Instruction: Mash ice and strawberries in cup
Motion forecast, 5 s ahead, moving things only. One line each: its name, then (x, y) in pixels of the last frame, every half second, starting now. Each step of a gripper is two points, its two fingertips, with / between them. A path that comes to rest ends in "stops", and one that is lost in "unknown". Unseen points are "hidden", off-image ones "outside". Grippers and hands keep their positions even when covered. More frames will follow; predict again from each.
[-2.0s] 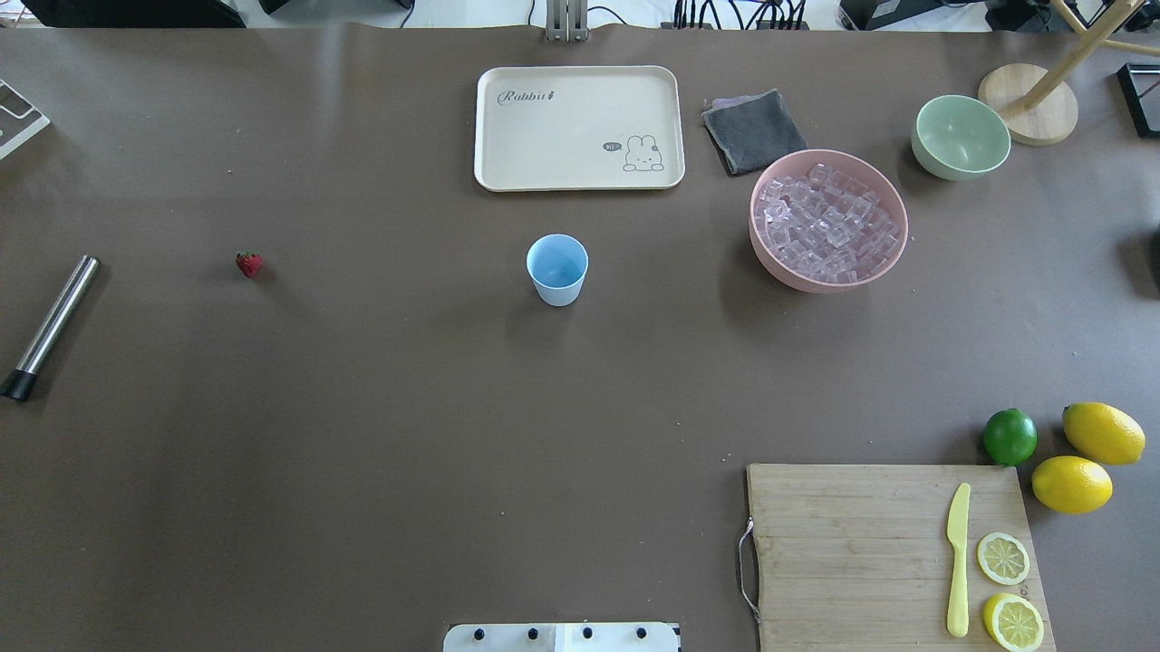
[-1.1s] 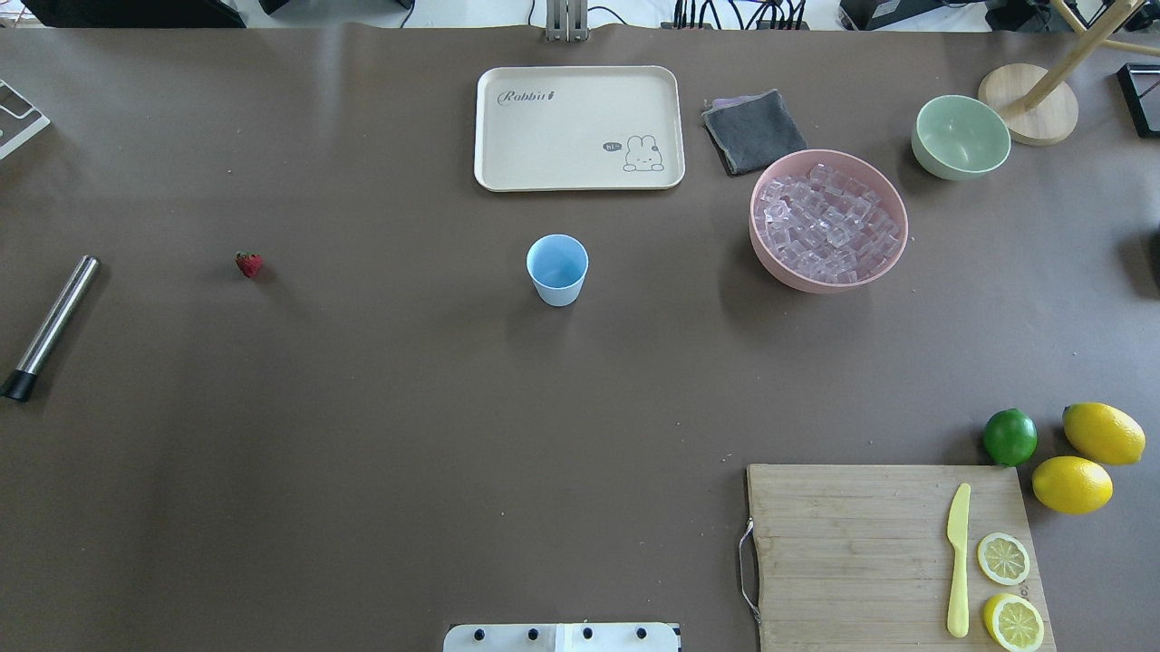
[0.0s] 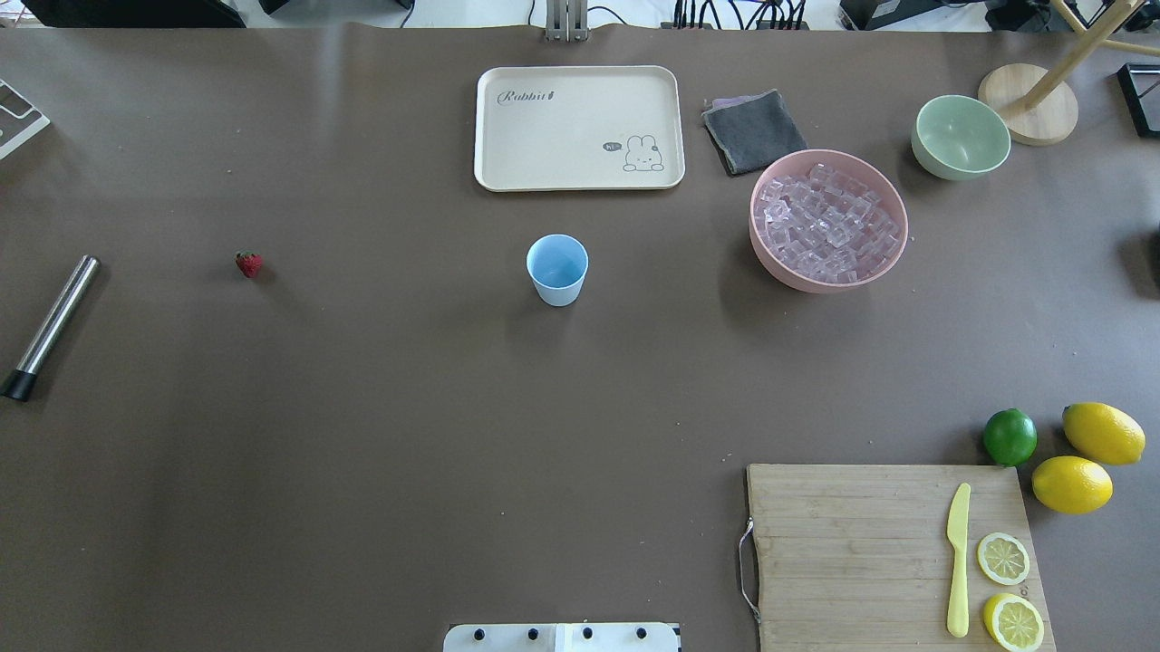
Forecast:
robot's right gripper: outside outside outside outside (1123, 168)/outside (958, 179)/(1026, 152) (849, 226)/(916, 201) (815, 236)/(877, 210) (805, 234)/(864, 207) (804, 233)/(847, 212) (813, 236)/(852, 216)

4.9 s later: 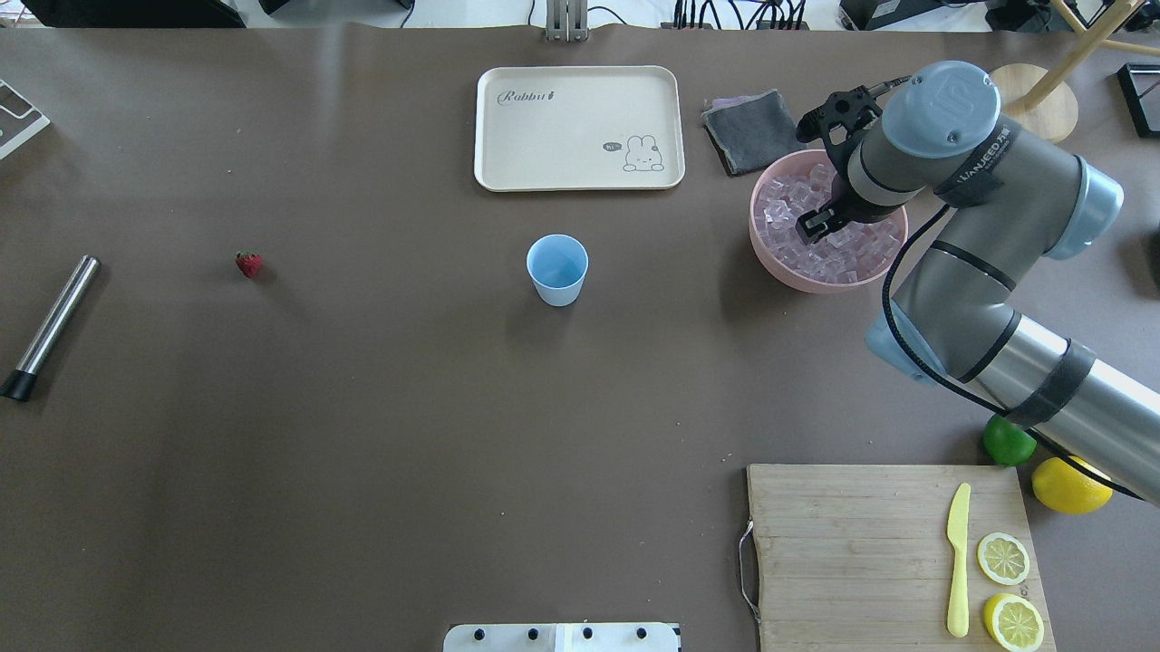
clear ice cube: (836, 235) (838, 235) (839, 234) (797, 192) (714, 203) (621, 236) (555, 262) (558, 275) stops
robot's right gripper: (812, 236)/(851, 215) (819, 236)/(847, 220) (824, 231)/(840, 223) (785, 191)/(802, 182) (685, 184)/(704, 179) (555, 223)/(574, 221) (536, 231)/(558, 228) (570, 218)/(633, 208) (713, 197)/(779, 183) (760, 212)/(823, 199) (763, 223)/(821, 210)

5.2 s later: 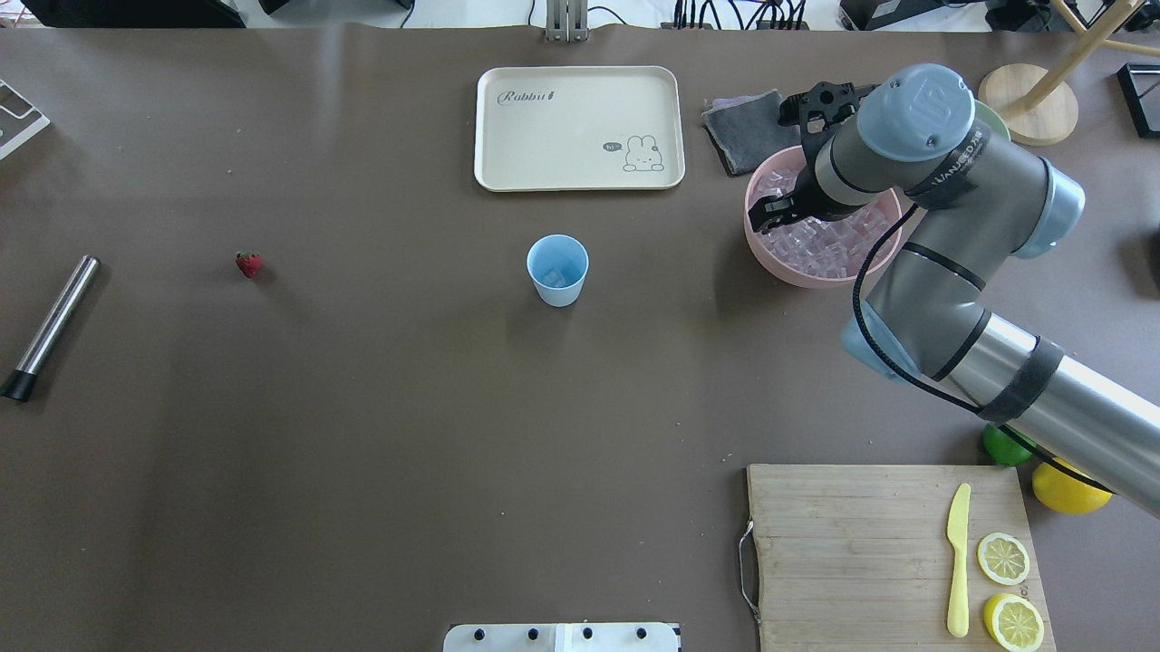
robot's right gripper: (763, 226)/(817, 213) (768, 229)/(811, 218) (785, 231)/(818, 222) (792, 232)/(815, 226) (799, 211)/(800, 210) (795, 201)/(798, 200) (774, 237)/(809, 226) (771, 236)/(834, 215) (776, 235)/(836, 216) (777, 234)/(824, 219) (793, 232)/(810, 226)

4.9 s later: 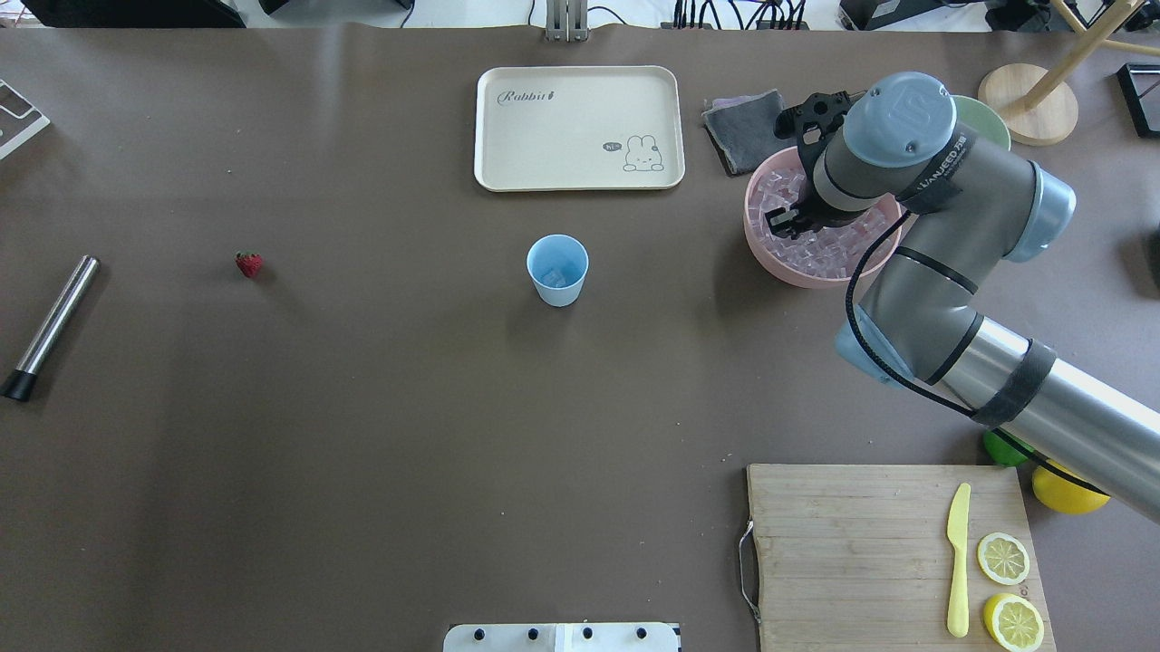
clear ice cube: (821, 241) (821, 241) (821, 241) (821, 241) (821, 241) (821, 241) (821, 241) (821, 241) (820, 241) (815, 239) (807, 218)

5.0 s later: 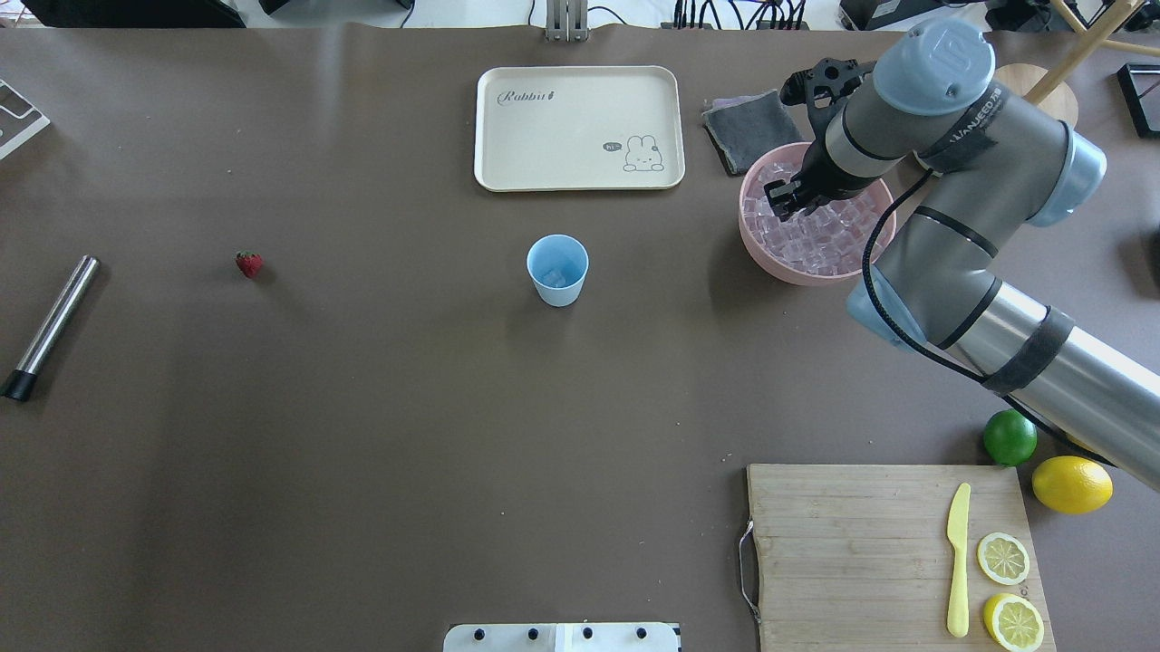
clear ice cube: (807, 216) (696, 210) (553, 239) (556, 258) (558, 269) stops
robot's right gripper: (779, 213)/(798, 208) (671, 199)/(692, 196) (554, 231)/(577, 228) (548, 246)/(570, 243) (531, 251)/(599, 241) (627, 218)/(695, 205) (746, 233)/(808, 214) (782, 256)/(837, 237) (782, 261)/(828, 244) (794, 257)/(827, 244) (794, 255)/(819, 244)

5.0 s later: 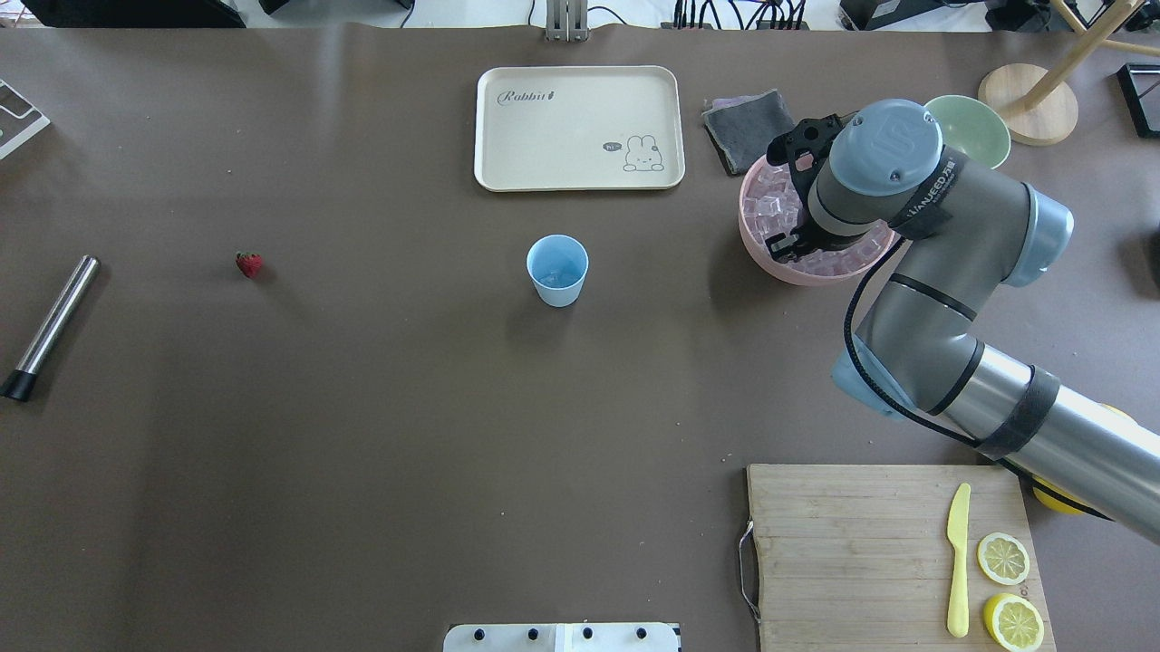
robot's right gripper: (794, 255)/(819, 244) (794, 254)/(818, 244) (801, 249)/(808, 246) (807, 232)/(808, 232) (791, 230)/(839, 210) (796, 227)/(857, 201) (807, 228)/(855, 207) (811, 226)/(852, 206) (813, 225)/(845, 207) stops

